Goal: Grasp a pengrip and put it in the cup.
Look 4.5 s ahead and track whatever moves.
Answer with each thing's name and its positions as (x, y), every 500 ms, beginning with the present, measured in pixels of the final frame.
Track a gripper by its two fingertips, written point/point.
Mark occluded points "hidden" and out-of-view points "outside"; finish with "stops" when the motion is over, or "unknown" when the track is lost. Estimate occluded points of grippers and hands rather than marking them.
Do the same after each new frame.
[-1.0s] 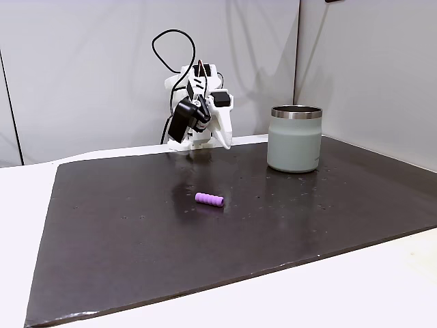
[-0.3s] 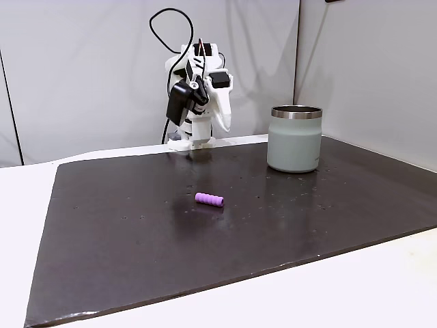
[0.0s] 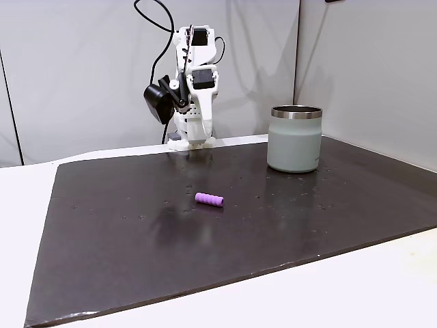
purple pen grip: (210, 200) (210, 200) (210, 200) (210, 200) (211, 198) (210, 182) (240, 137) (277, 85) (293, 92) hidden
white robot gripper: (208, 138)/(207, 136) (186, 176)/(186, 172) (199, 178)/(197, 174) (209, 195)/(208, 189) (210, 201)/(210, 195) (210, 185)/(210, 180) (240, 139)/(239, 135) (279, 86)/(274, 83) (296, 93)/(290, 92) (315, 85)/(292, 93)

